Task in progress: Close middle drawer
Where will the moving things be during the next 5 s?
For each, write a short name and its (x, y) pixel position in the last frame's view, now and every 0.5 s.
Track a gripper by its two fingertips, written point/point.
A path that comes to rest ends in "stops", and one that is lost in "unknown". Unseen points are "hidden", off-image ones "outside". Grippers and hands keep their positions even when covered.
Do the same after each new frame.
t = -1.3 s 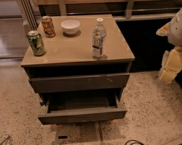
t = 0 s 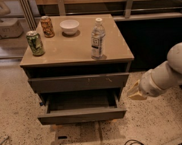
gray wooden drawer: (82, 108) (82, 108) (82, 108) (82, 108) (82, 108) (82, 108) (82, 108) (82, 108) (82, 105) (82, 105) (82, 103)
robot gripper: (127, 93)/(128, 97) (123, 99)/(124, 103) (119, 104)/(120, 108) (112, 113)/(113, 115) (107, 119)/(107, 121) (104, 122)/(105, 124) (104, 122)/(104, 125) (103, 120)/(103, 123) (100, 114)/(100, 117) (100, 113)/(100, 116) (99, 111)/(99, 114)

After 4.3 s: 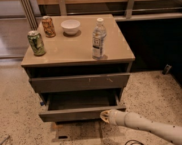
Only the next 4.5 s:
gray wooden drawer: (82, 105) (82, 104) (82, 101) (81, 99) (81, 96) stops
robot gripper: (100, 114)/(100, 117) (99, 112)/(99, 115) (98, 109)/(98, 112) (96, 106)/(96, 108) (95, 103)/(95, 105) (95, 102)/(95, 105) (97, 101)/(97, 103) (98, 103)/(98, 105) (98, 104)/(99, 107) (98, 105)/(99, 108)

